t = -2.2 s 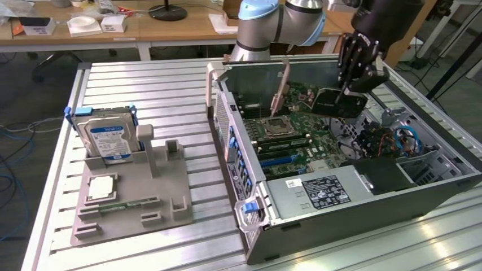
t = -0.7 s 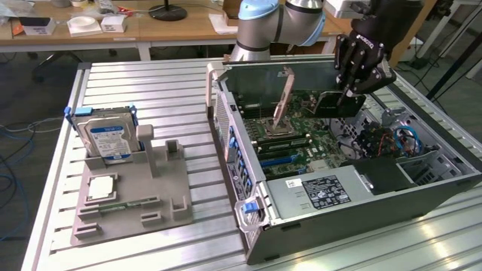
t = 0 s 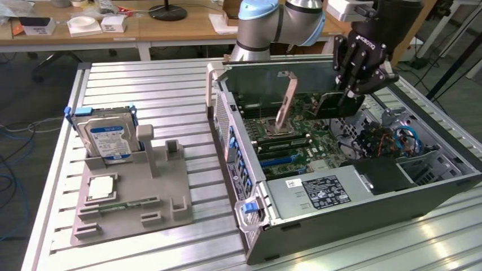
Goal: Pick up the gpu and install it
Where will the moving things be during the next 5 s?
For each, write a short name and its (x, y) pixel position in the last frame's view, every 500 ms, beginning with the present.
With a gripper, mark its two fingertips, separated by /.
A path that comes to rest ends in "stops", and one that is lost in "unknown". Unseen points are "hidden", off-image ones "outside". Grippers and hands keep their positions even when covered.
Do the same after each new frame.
graphics card: (321, 105) (321, 105) (321, 105) (321, 105) (319, 106) (316, 107) (313, 109) (310, 110) (308, 112) (305, 114) (303, 116)
gripper: (338, 99)/(343, 104) (338, 99)/(343, 104) (338, 99)/(343, 104) (338, 99)/(343, 104) (337, 99)/(342, 105) (335, 103)/(340, 109) (331, 104)/(336, 109) (327, 104)/(331, 109) (323, 104)/(327, 110) (321, 107)/(325, 112) (319, 109)/(323, 115)

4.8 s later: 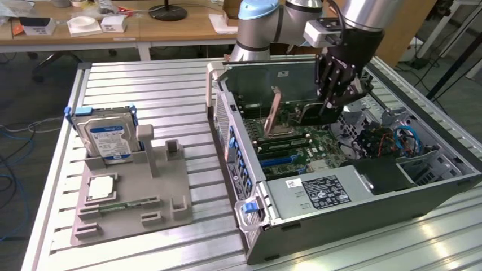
graphics card: (304, 115) (302, 118) (300, 120) (298, 124) (296, 127) (293, 130) (292, 132) (288, 135) (283, 138) (280, 142) (279, 145)
gripper: (320, 108)/(323, 114) (318, 111)/(322, 116) (316, 114)/(320, 119) (314, 117)/(317, 123) (312, 120)/(316, 125) (310, 123)/(314, 128) (309, 124)/(313, 130) (304, 127)/(308, 133) (298, 131)/(301, 136) (295, 134)/(298, 140) (292, 137)/(296, 143)

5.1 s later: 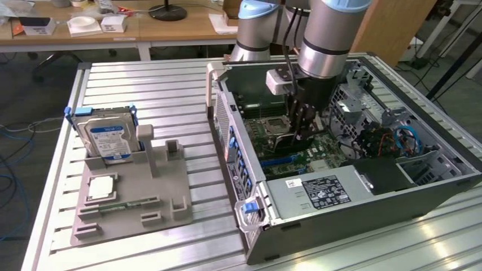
gripper: (292, 138)/(295, 143) (292, 140)/(295, 145) (291, 141)/(294, 146) (289, 141)/(292, 147) (288, 144)/(291, 149) stops

